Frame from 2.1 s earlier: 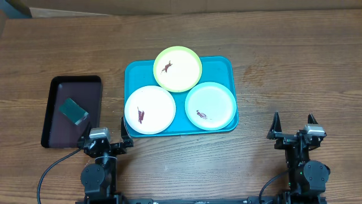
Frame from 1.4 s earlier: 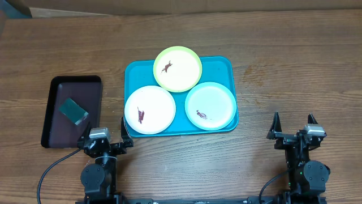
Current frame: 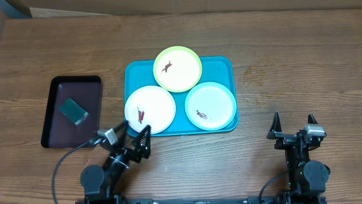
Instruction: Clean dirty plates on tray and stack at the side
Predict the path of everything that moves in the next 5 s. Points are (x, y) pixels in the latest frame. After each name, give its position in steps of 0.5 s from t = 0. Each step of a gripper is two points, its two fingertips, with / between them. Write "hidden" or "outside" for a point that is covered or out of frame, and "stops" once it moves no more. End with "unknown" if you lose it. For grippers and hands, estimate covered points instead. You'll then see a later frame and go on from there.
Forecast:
robot's left gripper: (130, 122)/(149, 126) (116, 111)/(138, 123) (44, 94)/(83, 79) (44, 80)/(77, 64) (52, 113)/(71, 92) (68, 125)/(86, 105) (69, 123)/(82, 110) (68, 119)/(79, 108) (67, 112)/(68, 110) (61, 122)/(79, 106) (64, 124)/(80, 109)

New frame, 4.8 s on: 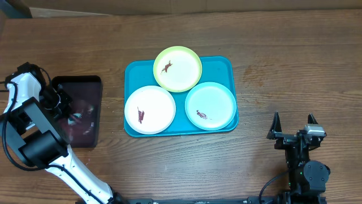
robot's left gripper: (72, 116)/(72, 116) (66, 126)/(82, 112) (68, 126)/(81, 114) (74, 124)/(80, 118) (67, 127)/(85, 110) (71, 114)/(72, 114) (59, 118)/(78, 101) (64, 109)/(67, 105) (67, 118)/(76, 110) (65, 124)/(83, 108) (68, 116)/(74, 110)

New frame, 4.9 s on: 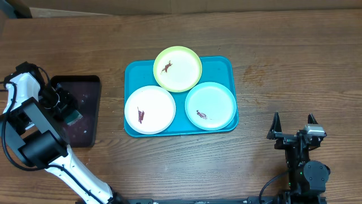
green sponge: (69, 113) (64, 104) (56, 87) (67, 97) (67, 92) (66, 78) (67, 71) (65, 69) (69, 85) (73, 95) (67, 94)
robot's left gripper: (65, 120)/(78, 108) (72, 114)/(73, 114) (55, 87)/(56, 86) (59, 84)/(59, 84) (70, 98)/(70, 98) (72, 73)/(72, 73) (71, 70)/(71, 70) (69, 69)/(69, 68) (65, 84)/(65, 83) (74, 92)/(74, 92) (69, 102)/(69, 102)

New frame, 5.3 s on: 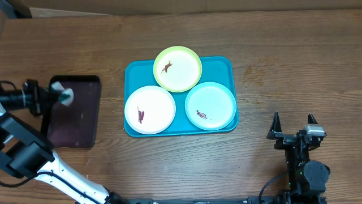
green sponge: (63, 94) (35, 90) (53, 92) hidden (35, 90) (52, 81) (69, 71) (78, 75) (69, 84) (65, 91) (34, 76)
robot's left gripper: (66, 93)/(66, 93) (36, 90)/(36, 90) (48, 91)/(49, 91) (37, 77)/(37, 76) (42, 104)/(43, 104) (65, 76)/(65, 76) (77, 64)/(77, 64) (85, 82)/(85, 82) (74, 82)/(74, 82) (72, 91)/(72, 91) (37, 76)/(37, 76)

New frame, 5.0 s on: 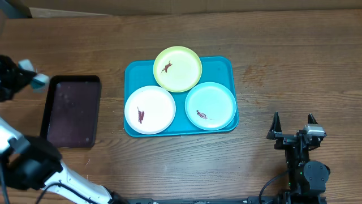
green sponge: (34, 76) (101, 67) (149, 94) (156, 107) stops
robot's left gripper: (37, 76)/(37, 76) (96, 58)/(96, 58) (152, 92)/(152, 92) (156, 106)/(157, 106) (148, 112)/(164, 108) (142, 83)/(157, 80) (118, 89)/(145, 80) (112, 94)/(138, 83) stops
robot's right gripper: (277, 113)/(309, 115) (277, 113)/(309, 115) (277, 113)/(309, 115) (277, 113)/(309, 115) (277, 113)/(309, 115) (277, 113)/(309, 115) (274, 111)/(306, 112) (253, 150)/(265, 121) (266, 131)/(291, 108) (259, 82)/(280, 80) (206, 72)/(218, 71)

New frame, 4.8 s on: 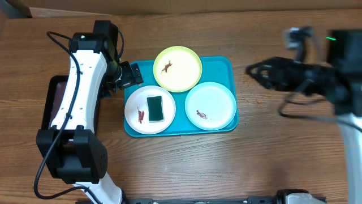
robot's left gripper: (111, 96)/(138, 85) (111, 96)/(138, 85) (111, 96)/(138, 85) (111, 96)/(138, 85) (111, 96)/(138, 86) (113, 97)/(136, 88) (119, 98)/(140, 90) (141, 106)/(153, 101) (146, 107)/(160, 102) (148, 106)/(164, 102) (147, 108)/(163, 104)
robot's right gripper: (243, 71)/(252, 71) (178, 75)/(198, 75) (171, 89)/(182, 88) (174, 94)/(181, 93) (172, 102)/(179, 101) (173, 103)/(180, 102) stops

